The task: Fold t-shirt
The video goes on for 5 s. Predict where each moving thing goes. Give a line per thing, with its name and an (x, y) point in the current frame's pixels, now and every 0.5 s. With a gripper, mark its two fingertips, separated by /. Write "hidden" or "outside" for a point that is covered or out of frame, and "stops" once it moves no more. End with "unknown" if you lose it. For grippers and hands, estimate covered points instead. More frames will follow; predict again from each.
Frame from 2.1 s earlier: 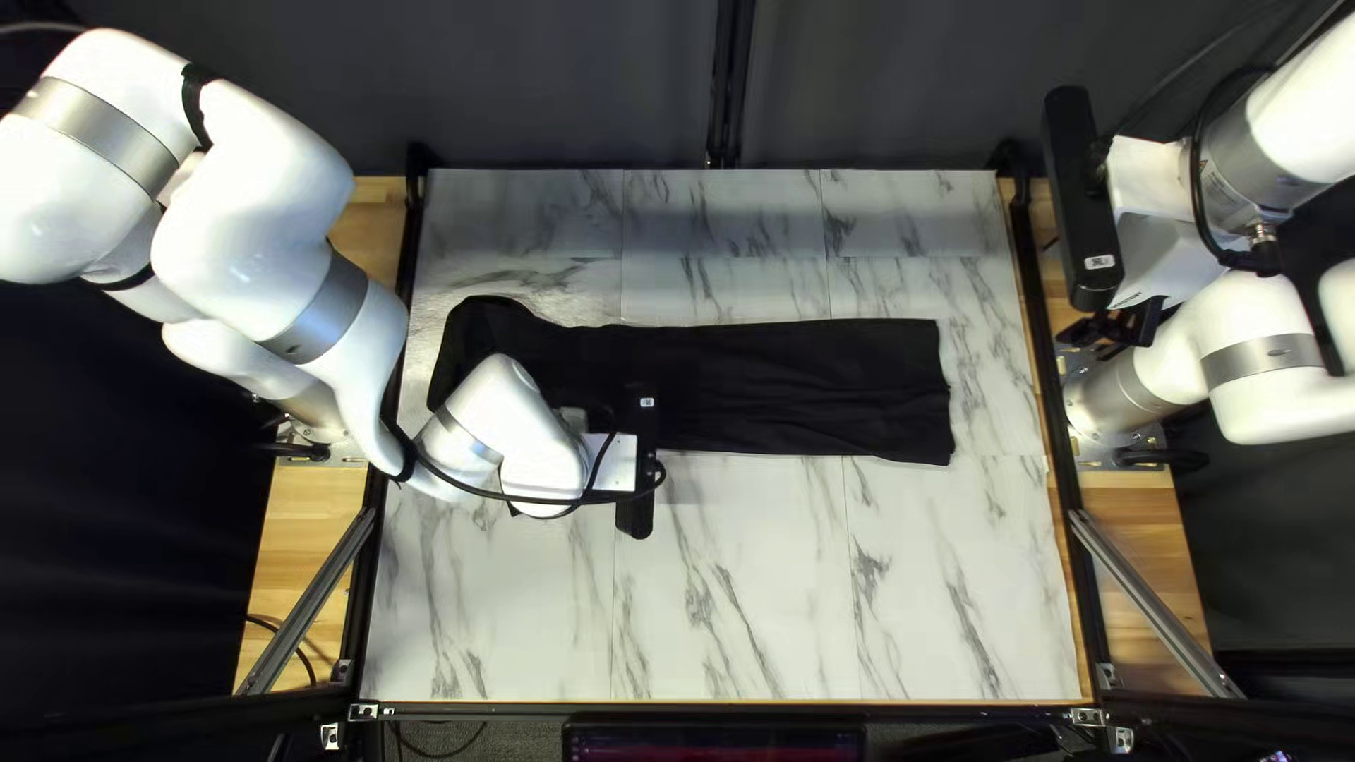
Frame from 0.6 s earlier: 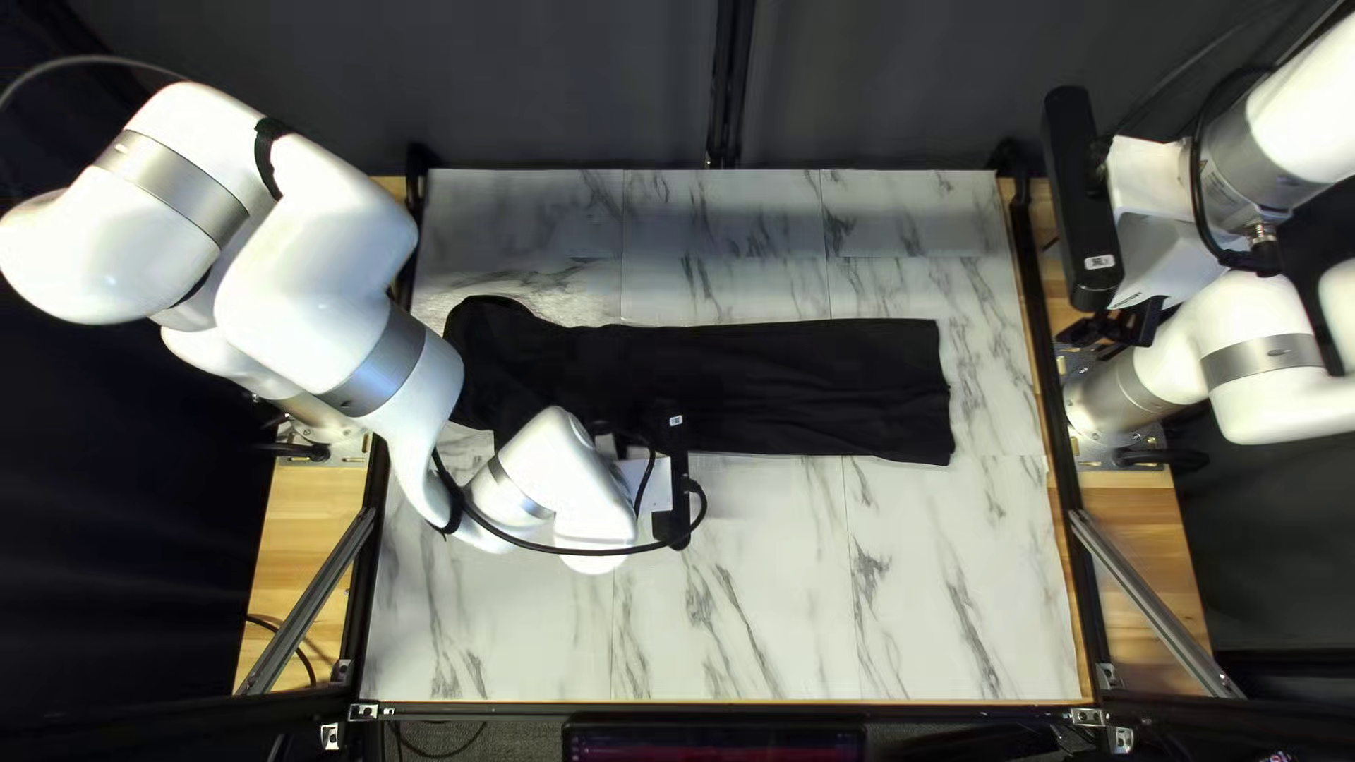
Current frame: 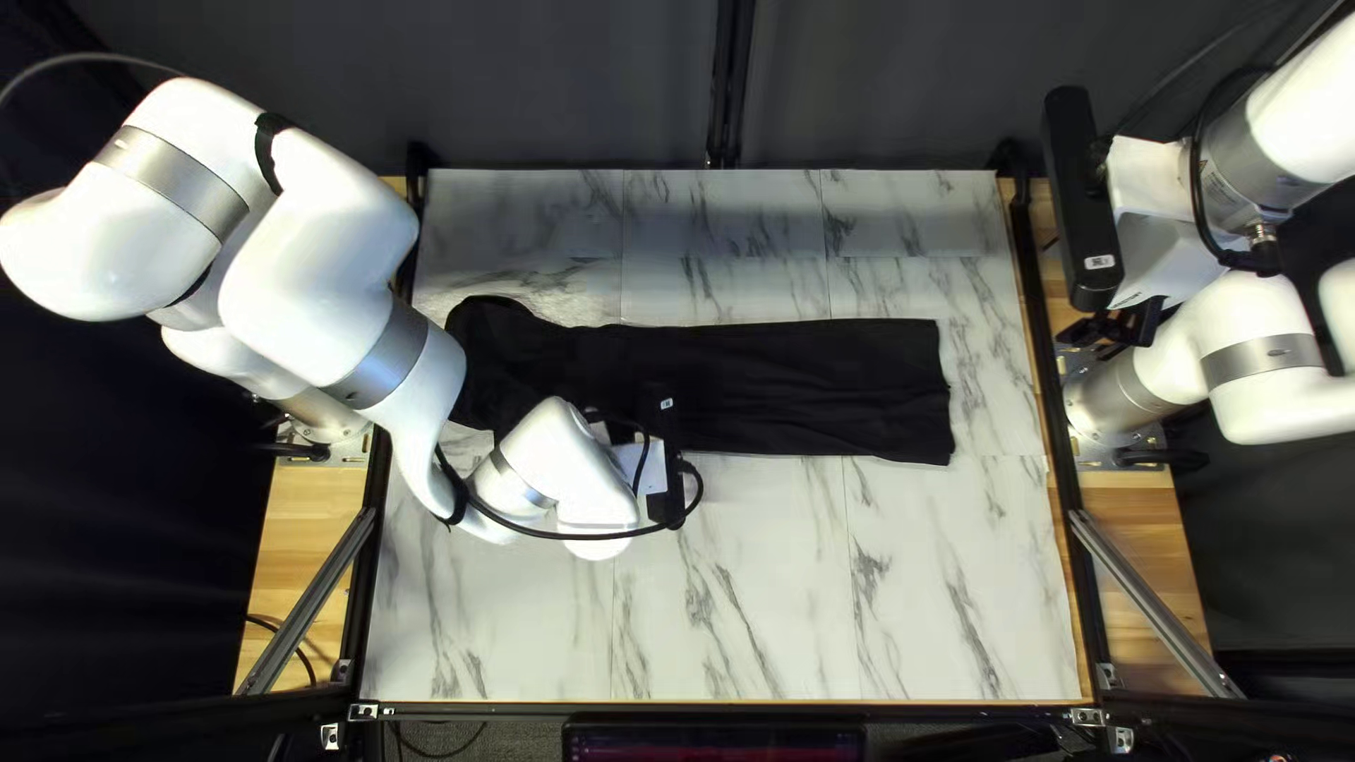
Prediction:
left gripper: (595, 428)/(599, 481) (595, 433)/(599, 486) (599, 436)/(601, 489) (601, 434)/(603, 487) (595, 425)/(599, 478) (601, 435)/(603, 488) (588, 410)/(592, 464) (575, 372)/(581, 427) (577, 326)/(584, 382) (576, 377)/(584, 432) (563, 391)/(581, 437)

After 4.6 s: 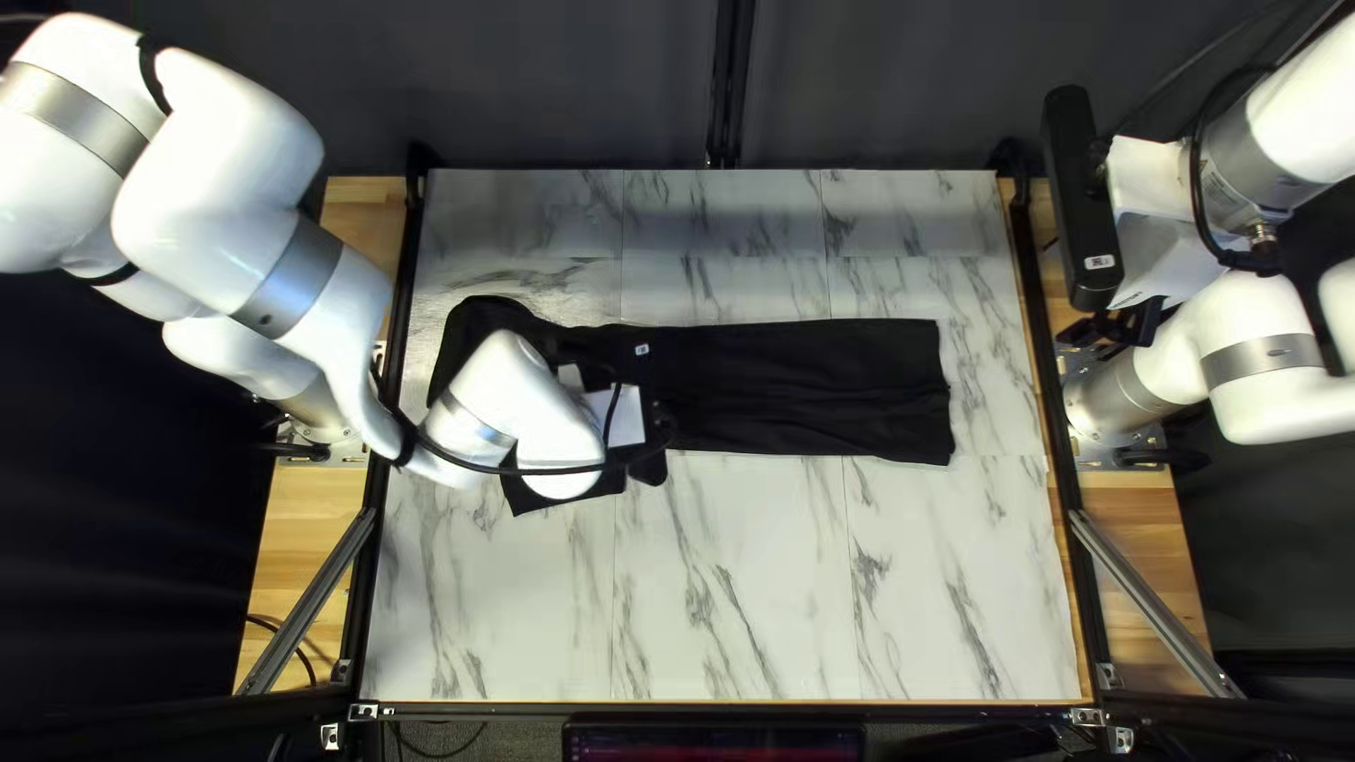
left gripper: (576, 385)/(584, 440) (561, 392)/(580, 436) (546, 398)/(576, 432) (548, 404)/(578, 426) (572, 409)/(586, 419) (593, 434)/(602, 440) (605, 444)/(614, 450) (603, 453)/(611, 460) (598, 464)/(604, 472) (592, 475)/(597, 484) (588, 481)/(590, 492)

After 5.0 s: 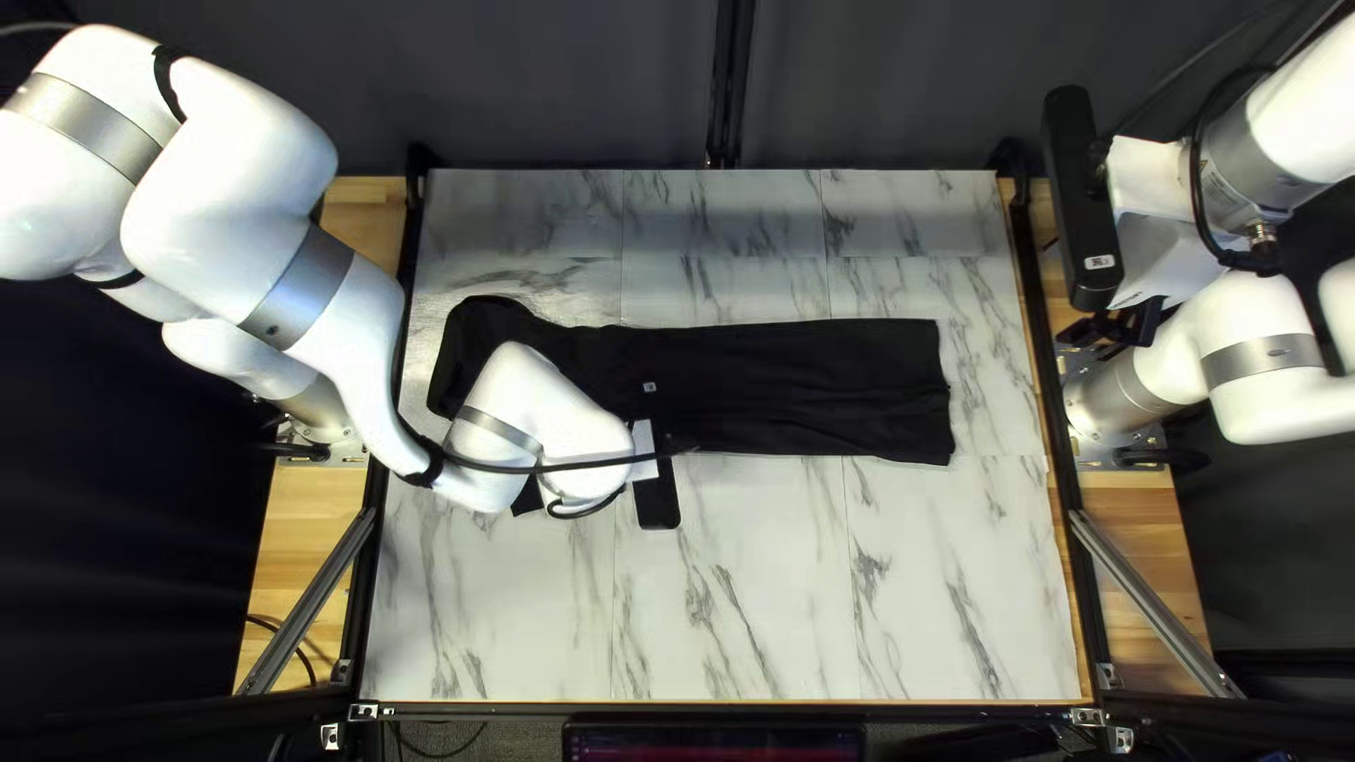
left gripper: (586, 485)/(589, 495) (607, 444)/(609, 454) (628, 403)/(630, 412) (644, 380)/(646, 389) (643, 376)/(645, 384) (612, 385)/(615, 393) (548, 392)/(554, 399) (498, 399)/(507, 403) (511, 407)/(520, 411) stops

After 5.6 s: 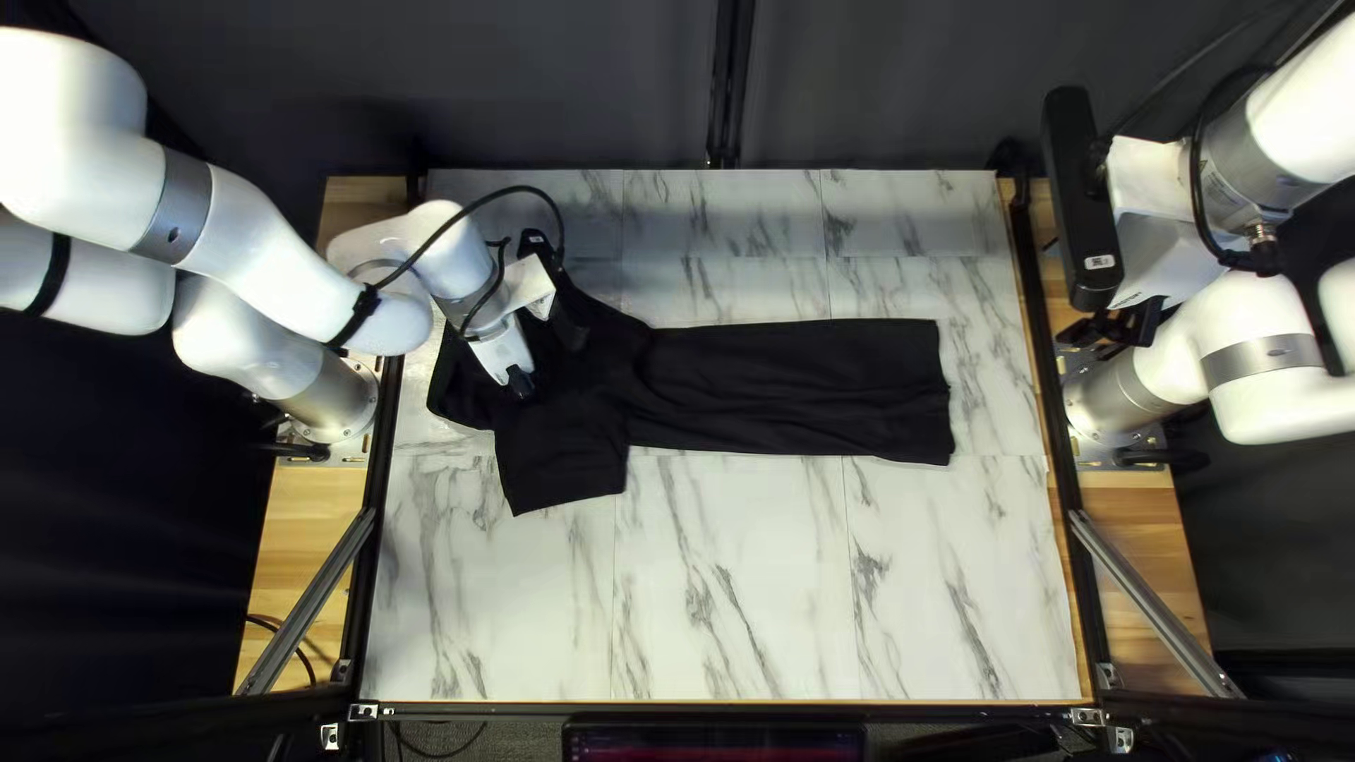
left gripper: (525, 394)/(533, 398) (525, 409)/(533, 413) (521, 414)/(530, 418) (520, 416)/(528, 420) (519, 419)/(527, 423) (519, 424)/(527, 428) (519, 423)/(527, 427) (519, 420)/(527, 424) (515, 424)/(524, 428) (504, 451)/(513, 455) (509, 448)/(517, 453)

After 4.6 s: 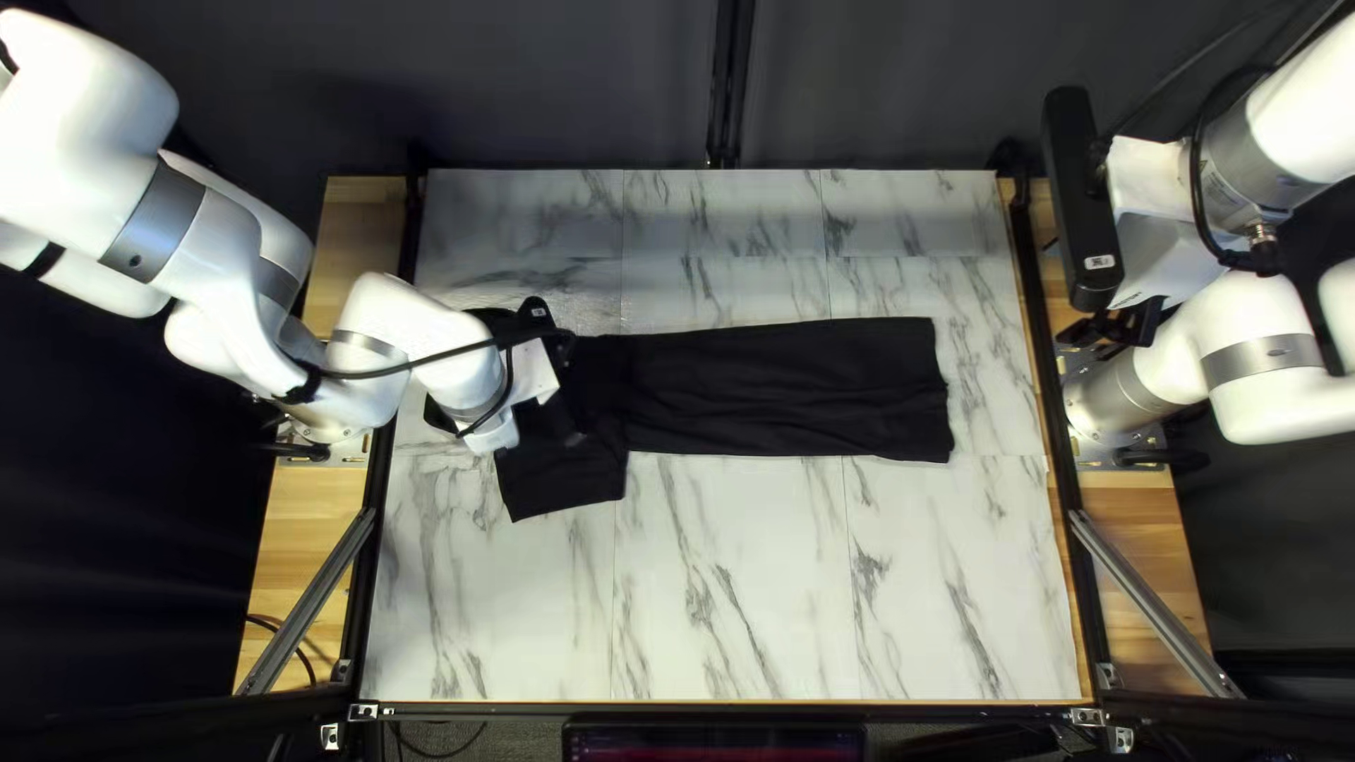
left gripper: (502, 457)/(510, 461) (511, 445)/(519, 450) (520, 422)/(529, 426) (518, 423)/(526, 428) (515, 422)/(523, 426) (516, 415)/(525, 419) (512, 418)/(521, 423) (515, 434)/(523, 439) (522, 446)/(531, 450) (542, 436)/(550, 441) (595, 442)/(603, 447)

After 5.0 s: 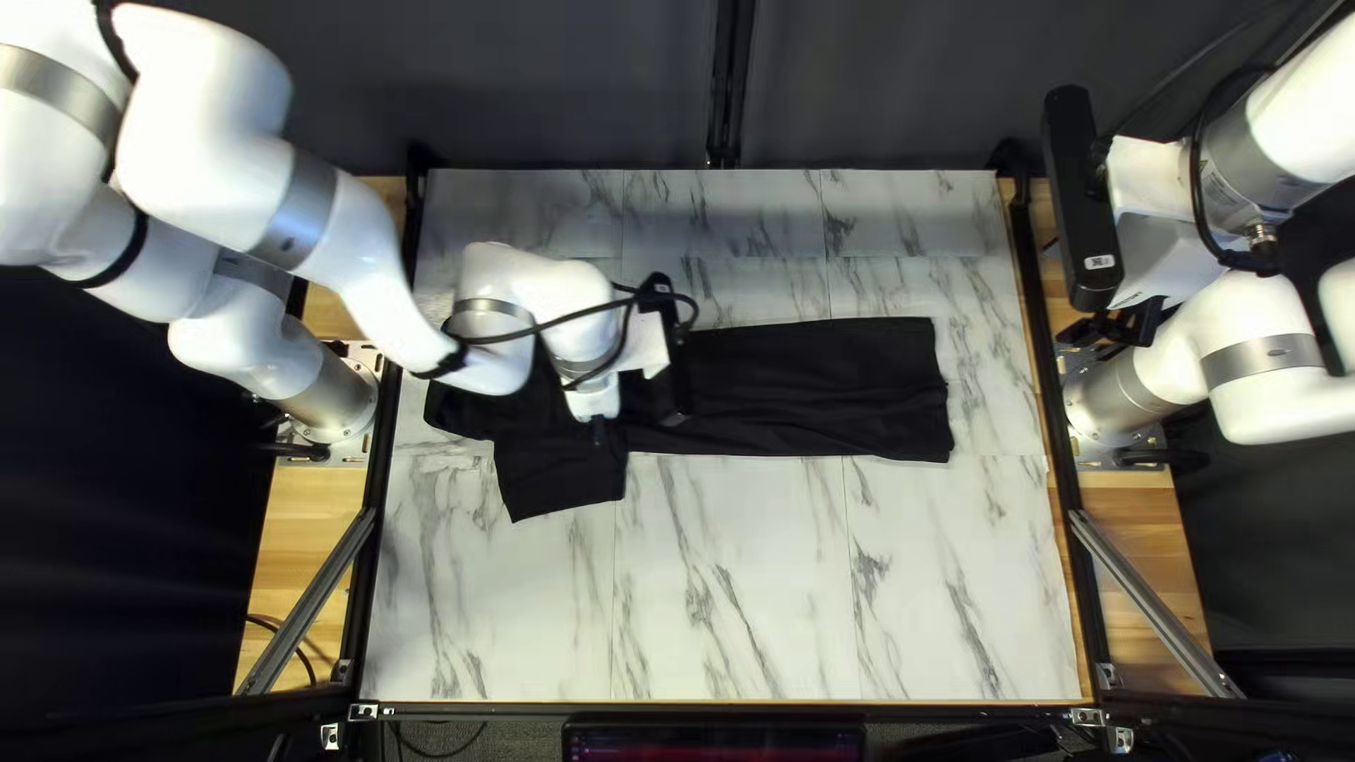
left gripper: (595, 442)/(603, 447) (620, 439)/(629, 443) (625, 456)/(632, 462) (606, 437)/(613, 443) (572, 392)/(581, 397) (566, 375)/(574, 379) (563, 383)/(572, 387) (553, 391)/(561, 395) (548, 394)/(557, 398) (560, 394)/(568, 398) (595, 400)/(603, 404)

